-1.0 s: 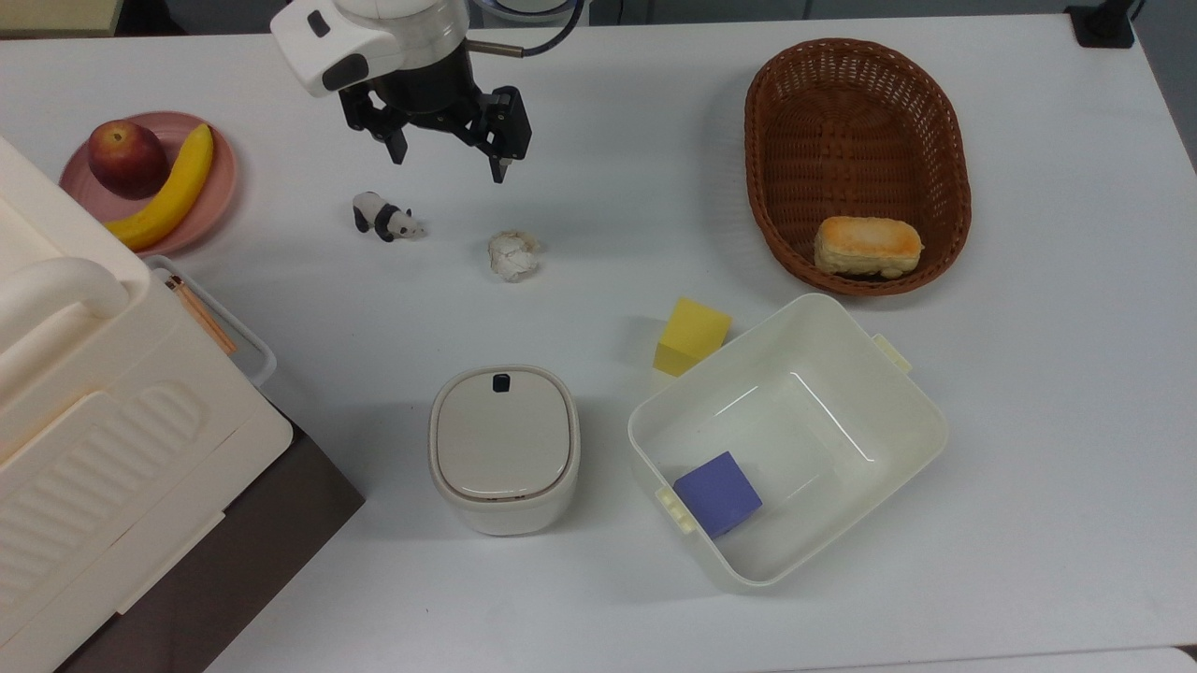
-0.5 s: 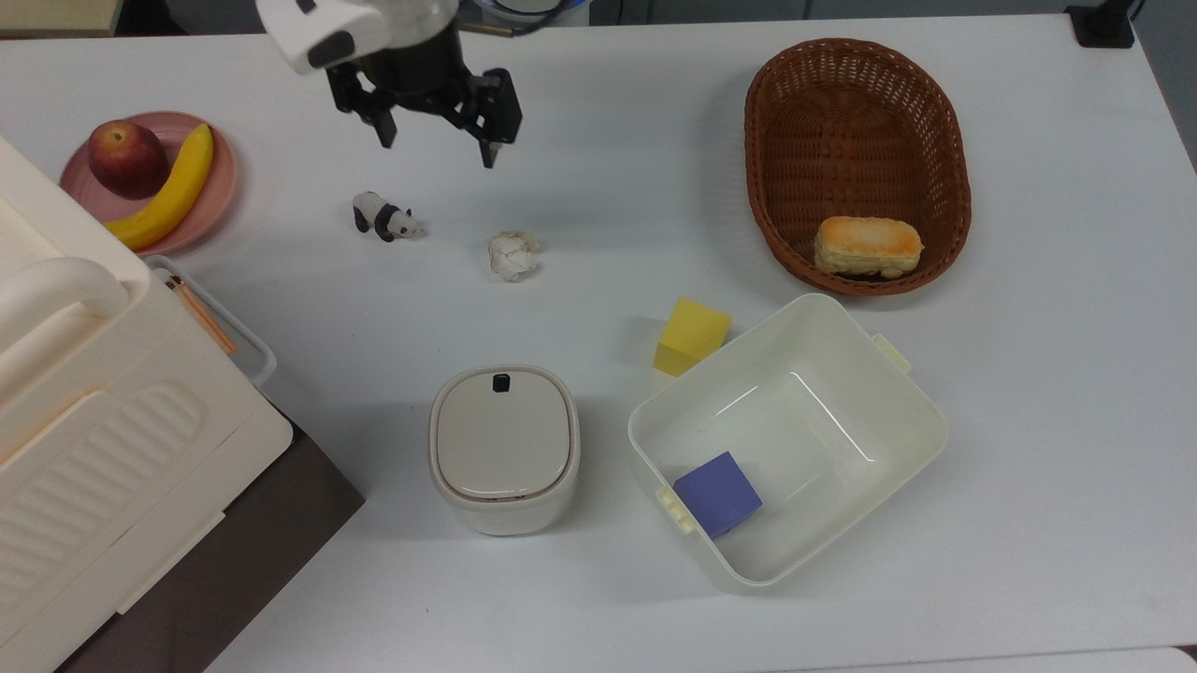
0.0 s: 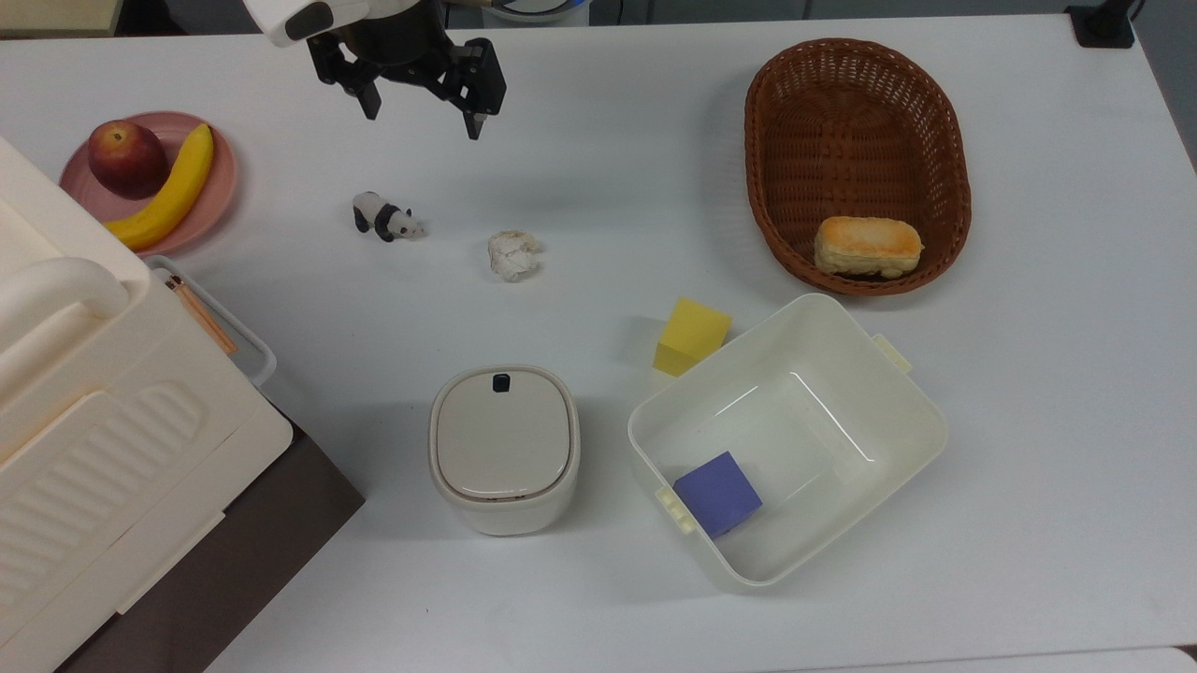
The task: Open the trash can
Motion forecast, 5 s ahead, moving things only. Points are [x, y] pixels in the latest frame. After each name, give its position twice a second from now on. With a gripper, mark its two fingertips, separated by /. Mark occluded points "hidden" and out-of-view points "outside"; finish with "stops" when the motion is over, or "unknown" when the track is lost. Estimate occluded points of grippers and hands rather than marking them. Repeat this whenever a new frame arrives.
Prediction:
gripper: [383, 115]/[475, 133] [388, 114]/[480, 131] [390, 114]/[483, 131] [394, 117]/[486, 132] [393, 117]/[485, 132] [381, 113]/[474, 130] [377, 195]/[448, 208] [420, 335]/[420, 335] [493, 374]/[494, 374] [513, 400]/[513, 400] [494, 355]/[499, 356]

